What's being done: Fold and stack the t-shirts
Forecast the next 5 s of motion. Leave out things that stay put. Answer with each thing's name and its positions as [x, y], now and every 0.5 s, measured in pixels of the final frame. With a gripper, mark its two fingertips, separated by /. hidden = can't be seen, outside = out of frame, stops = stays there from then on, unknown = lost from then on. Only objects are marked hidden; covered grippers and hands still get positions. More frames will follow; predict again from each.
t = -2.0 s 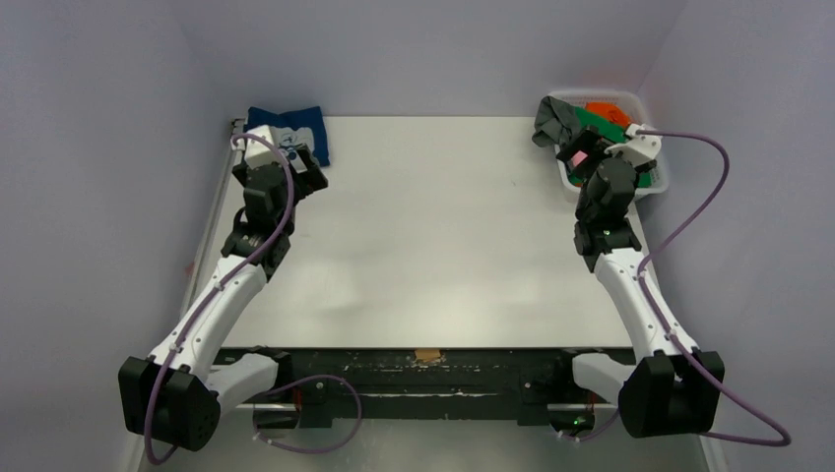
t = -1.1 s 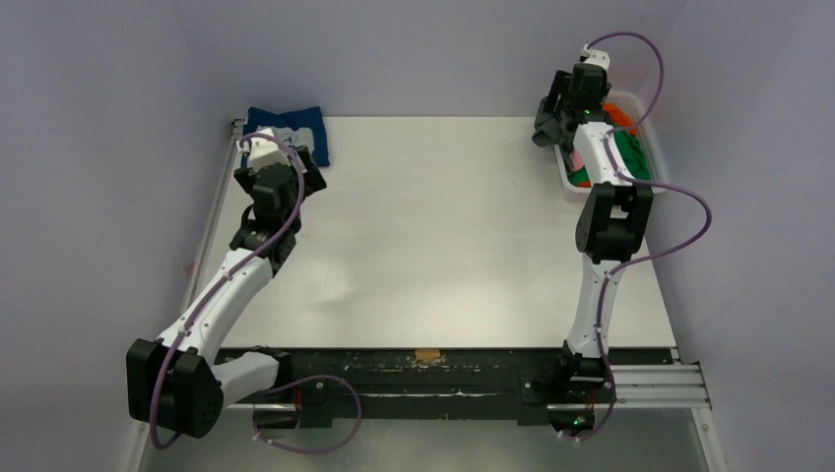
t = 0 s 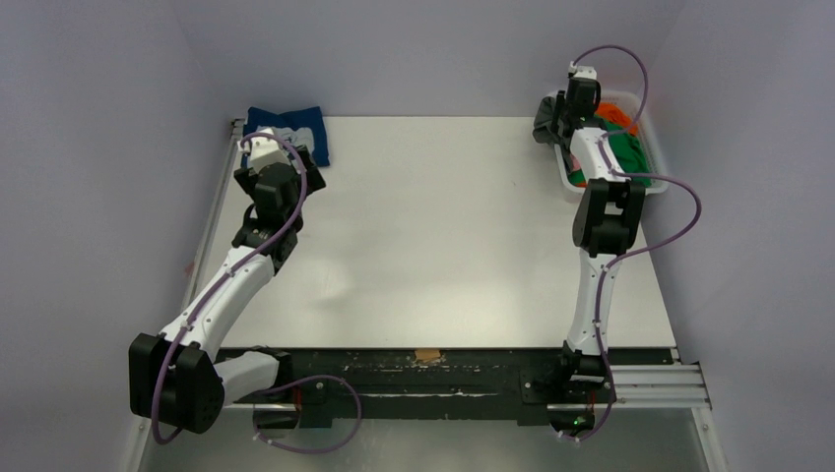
dark grey t-shirt: [558, 121] [556, 124] [560, 84] [536, 49] [416, 134] [433, 223] [434, 227] [434, 226] [432, 223] [424, 205] [420, 163]
robot's left gripper: [268, 179]/[306, 164] [267, 179]/[304, 163] [263, 177]/[301, 160] [261, 179]/[299, 162] [262, 198]/[298, 179] [289, 214]/[325, 200] [328, 263]/[360, 252] [354, 272]/[375, 264] [362, 264]/[362, 264] [333, 205]/[333, 205] [255, 136]/[255, 136]
robot's right gripper: [560, 120]/[568, 120] [564, 118]/[564, 118] [582, 32]/[582, 32] outside [449, 59]/[449, 59] [483, 164]/[515, 162] [474, 171]/[507, 170] [476, 201]/[509, 198] [503, 206]/[527, 216] [515, 196]/[515, 196] [589, 93]/[589, 93]

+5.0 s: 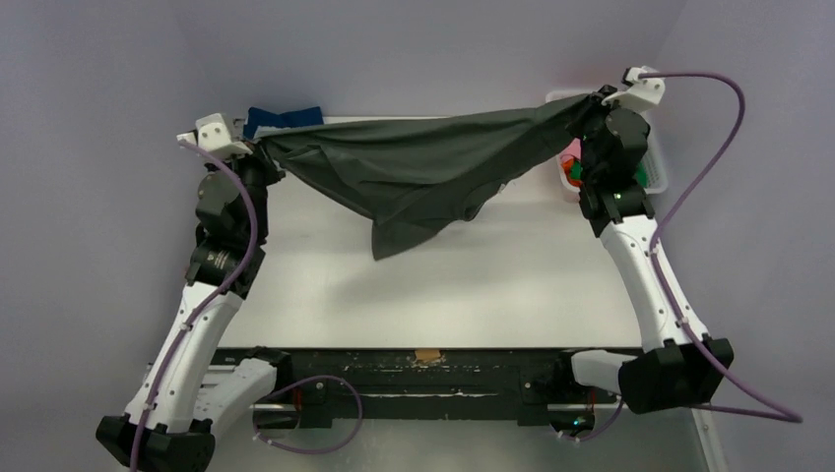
dark grey t-shirt: [420, 163] [412, 157] [418, 210] [426, 238] [427, 240] [427, 240] [426, 240] [425, 240] [419, 241] stops
robot's left gripper: [259, 138]/[259, 138] [206, 122]/[206, 122] [256, 124]/[256, 124] [293, 180]/[326, 168] [362, 237]/[394, 235] [390, 275]/[409, 275] [395, 275]/[398, 275] [387, 264]/[387, 264] [327, 252]/[327, 252] stops
robot's right gripper: [585, 96]/[585, 96] [628, 76]/[628, 76] [571, 105]/[571, 105] [527, 173]/[532, 175] [527, 160]/[554, 171] [529, 167]/[557, 178] [530, 168]/[558, 179] [531, 169]/[560, 180] [526, 173]/[552, 183] [468, 180]/[489, 173] [464, 188]/[478, 177]

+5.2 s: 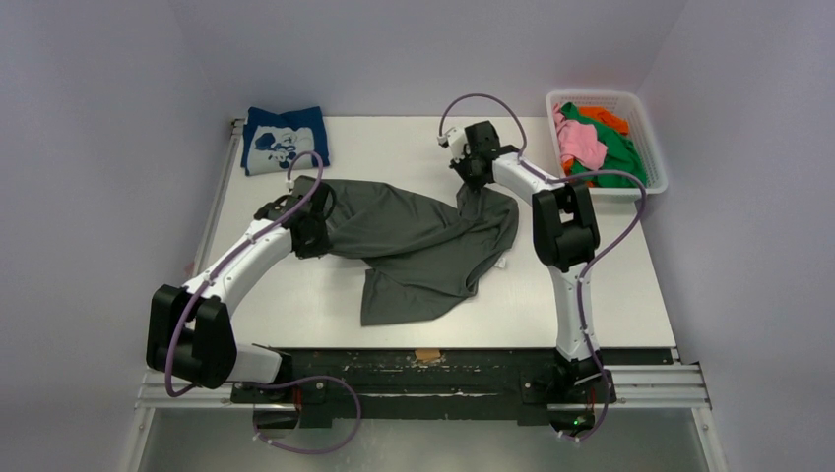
dark grey t-shirt: [415, 244] [421, 204] [396, 172] [425, 195] [451, 226] [424, 241] [424, 249] [424, 249] [430, 242] [437, 231] [438, 228]
robot's left gripper: [320, 253]/[320, 253] [298, 168]/[298, 168] [236, 114]/[236, 114] [205, 147]/[205, 147] [253, 127]/[253, 127] [314, 169]/[336, 165] [316, 154]/[349, 144] [340, 204]/[369, 190] [351, 186]/[375, 168] [355, 167]/[376, 146] [333, 189]/[359, 168]
robot's right gripper: [469, 184]/[469, 184] [509, 97]/[509, 97] [574, 48]/[574, 48] [690, 21]/[690, 21] [635, 45]/[635, 45] [509, 136]/[521, 133] [490, 124]/[522, 122] [478, 190]/[508, 195] [479, 165]/[506, 177] [477, 143]/[502, 154] [482, 152]/[511, 159]

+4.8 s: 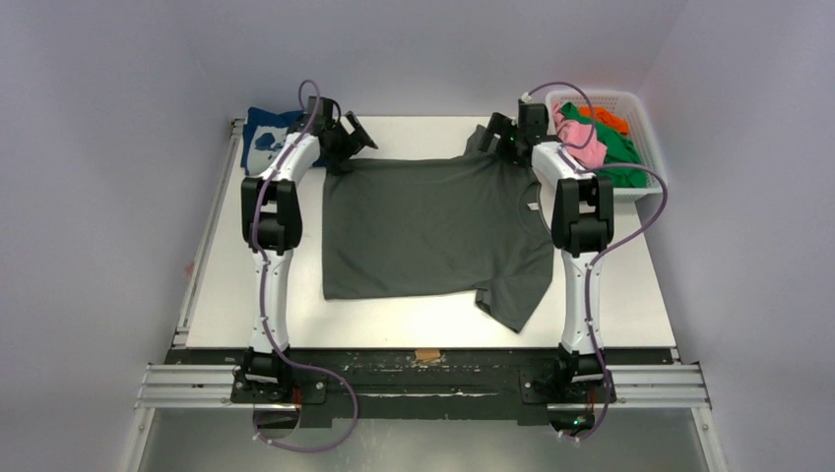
robot's left gripper: [354, 167]/[375, 147] [322, 210]/[350, 189] [321, 290]/[343, 273] [327, 299]/[332, 295] [321, 292]/[321, 292] [317, 285]/[317, 285] [319, 284]/[319, 284] [317, 283]/[317, 283] [316, 289]/[316, 289] [321, 264]/[321, 264] [320, 239]/[320, 239]
robot's right gripper: [478, 145]/[503, 156] [483, 163]/[513, 169] [485, 175]/[514, 182] [490, 179]/[520, 186] [502, 199]/[535, 205] [476, 298]/[498, 294] [486, 332]/[502, 329] [498, 331]/[498, 331] [497, 326]/[497, 326] [492, 262]/[492, 262] [496, 226]/[496, 226]

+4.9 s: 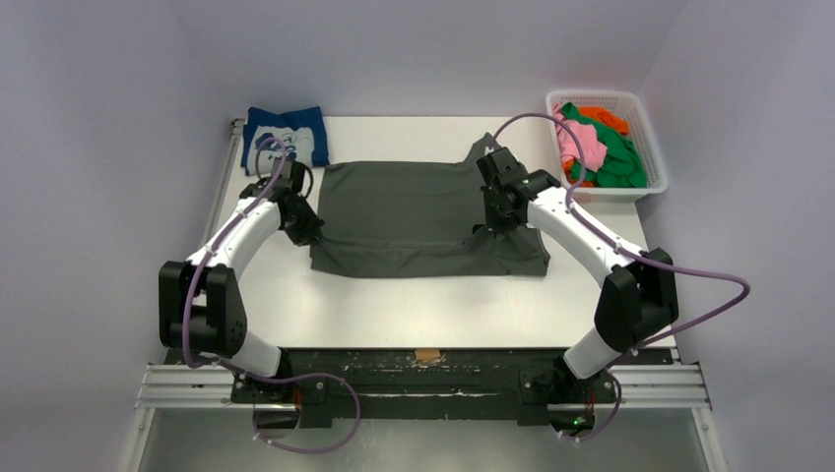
dark grey t-shirt: [431, 218] [432, 213] [432, 213] [432, 223] [434, 257] [436, 268] stops
robot's left gripper: [319, 241]/[319, 241] [318, 223]/[326, 218] [320, 209]/[348, 188] [339, 241]/[366, 222] [336, 280]/[365, 261] [327, 308]/[358, 289] [321, 213]/[350, 194] [318, 212]/[343, 195] [327, 213]/[347, 198] [329, 216]/[344, 206] [331, 218]/[343, 211]
robot's right gripper: [496, 227]/[496, 227] [489, 196]/[497, 196] [478, 189]/[509, 189] [469, 231]/[498, 234] [476, 263]/[507, 267] [481, 290]/[517, 294] [476, 203]/[511, 210] [482, 191]/[515, 199] [485, 188]/[517, 196] [487, 194]/[518, 202] [491, 192]/[520, 201]

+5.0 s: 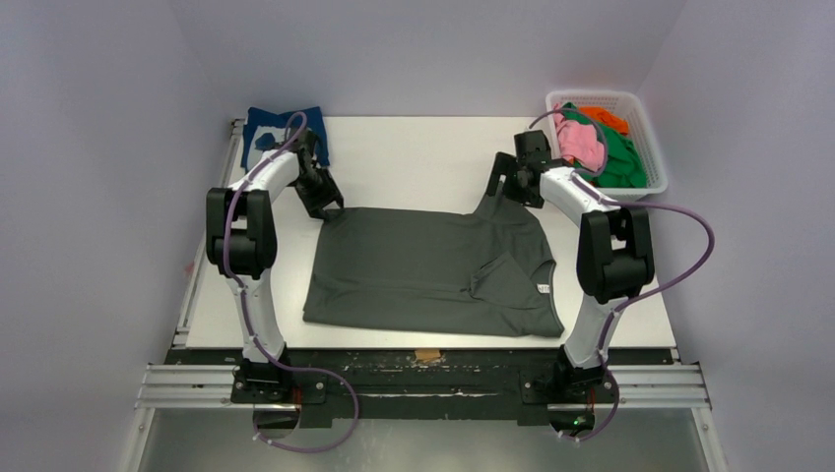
robot's left gripper: [331, 218]/[343, 211] [330, 217]/[342, 210] [336, 216]/[347, 209] [341, 209]/[351, 202] [342, 209]/[346, 204] [346, 206]/[346, 206] [345, 213]/[345, 213] [346, 197]/[346, 197] [346, 197]/[346, 197] [343, 212]/[343, 212] [338, 239]/[338, 239]
robot's right gripper: [491, 192]/[521, 201] [491, 201]/[519, 209] [509, 194]/[537, 201] [510, 191]/[538, 194] [509, 191]/[537, 193] [510, 180]/[538, 182] [501, 155]/[527, 155] [499, 174]/[518, 174] [512, 182]/[512, 182] [509, 192]/[509, 192] [525, 232]/[525, 232]

